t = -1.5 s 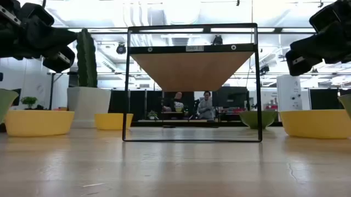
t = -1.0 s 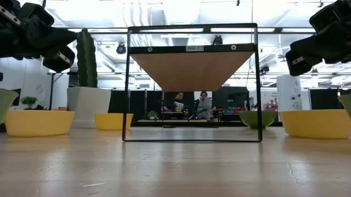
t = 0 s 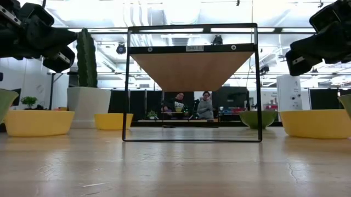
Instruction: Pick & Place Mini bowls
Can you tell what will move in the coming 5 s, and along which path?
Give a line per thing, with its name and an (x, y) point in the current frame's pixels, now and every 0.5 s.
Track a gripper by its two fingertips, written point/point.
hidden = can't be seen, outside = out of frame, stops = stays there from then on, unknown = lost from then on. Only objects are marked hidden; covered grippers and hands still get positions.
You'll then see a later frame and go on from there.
yellow bowl: (318, 124) (318, 124) (318, 124) (318, 124) (318, 124) (318, 124) (318, 124) (319, 120) (288, 69) (231, 38) hidden
robot's right gripper: (292, 47)/(292, 47) (290, 21)/(290, 21) (279, 15)/(279, 15) (274, 23)/(274, 23) (313, 59)/(316, 61) (319, 87)/(336, 91) (328, 112)/(343, 114) (335, 122)/(339, 123) (309, 76)/(310, 76) (235, 38)/(235, 38) (209, 67)/(209, 67)

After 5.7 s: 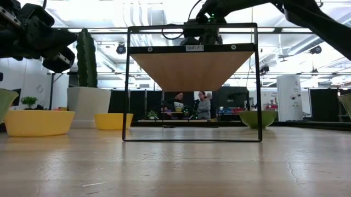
yellow bowl: (39, 123) (39, 123) (39, 123) (39, 123) (39, 123) (39, 123) (39, 123) (46, 122) (62, 102) (92, 44) hidden
robot's left gripper: (71, 39)/(71, 39) (71, 36)/(71, 36) (76, 30)/(76, 25) (70, 65)/(73, 54) (71, 79)/(71, 73) (61, 98)/(63, 94) (65, 105)/(69, 101) (56, 118)/(58, 117) (55, 99)/(55, 99) outside outside
robot's right gripper: (200, 75)/(201, 76) (200, 64)/(206, 67) (197, 38)/(205, 43) (194, 34)/(201, 39) (190, 28)/(197, 34) (189, 26)/(196, 33) (189, 26)/(196, 32) (189, 26)/(196, 32) (189, 22)/(195, 29) (187, 12)/(191, 21) outside

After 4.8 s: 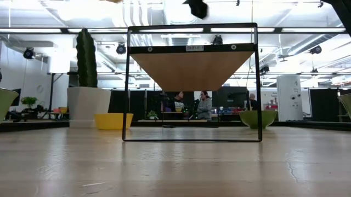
robot's left gripper: outside outside outside outside outside outside outside outside outside (114, 8)/outside (114, 7)/outside
robot's right gripper: outside/(177, 0) outside outside outside outside outside outside outside outside outside (190, 41)/(190, 41)

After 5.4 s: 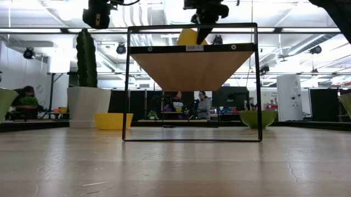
yellow bowl: (192, 41) (190, 51) hidden hidden hidden hidden hidden hidden hidden hidden hidden
yellow bowl: (114, 121) (114, 121) (114, 121) (114, 121) (114, 121) (114, 121) (114, 121) (114, 121) (109, 120) (109, 96) (122, 63)
robot's left gripper: (115, 7)/outside (114, 6)/outside (112, 5)/outside (111, 2)/outside (111, 2)/outside (110, 48)/(111, 39) (114, 88)/(115, 85) (115, 105)/(115, 105) (110, 121)/(110, 122) (110, 100)/(110, 100) (128, 36)/(128, 36)
robot's right gripper: (198, 44)/(198, 44) (202, 60)/(202, 60) (196, 60)/(196, 60) (194, 60)/(194, 60) (201, 55)/(199, 55) (197, 37)/(199, 38) (195, 30)/(197, 32) (194, 26)/(195, 28) (194, 26)/(195, 27) (196, 28)/(197, 29) (186, 8)/(187, 9)

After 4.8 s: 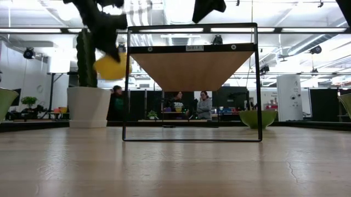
yellow bowl: (112, 66) (137, 57) (162, 48) (182, 41) hidden hidden hidden hidden hidden hidden hidden
robot's left gripper: (121, 58)/(121, 58) (144, 16)/(144, 16) (168, 24)/(168, 24) (188, 38)/(188, 38) (184, 55)/(184, 55) (184, 55)/(184, 55) (190, 32)/(191, 31) (188, 54)/(189, 53) (190, 35)/(192, 34) (188, 51)/(190, 52) (183, 17)/(185, 14)
robot's right gripper: (194, 21)/(195, 23) outside outside outside outside outside outside outside outside outside outside

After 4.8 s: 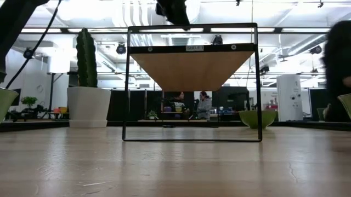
green bowl: (347, 105) (347, 105) (347, 105) (347, 105) (347, 105) (347, 104) (346, 86) (335, 32) (301, 9) (251, 23) (202, 36)
robot's left gripper: (186, 26)/(189, 26) outside outside outside outside outside outside outside outside outside outside
robot's right gripper: outside outside outside/(349, 52) outside outside outside outside outside (293, 10)/(293, 10) (224, 33)/(224, 34) (194, 53)/(194, 53)

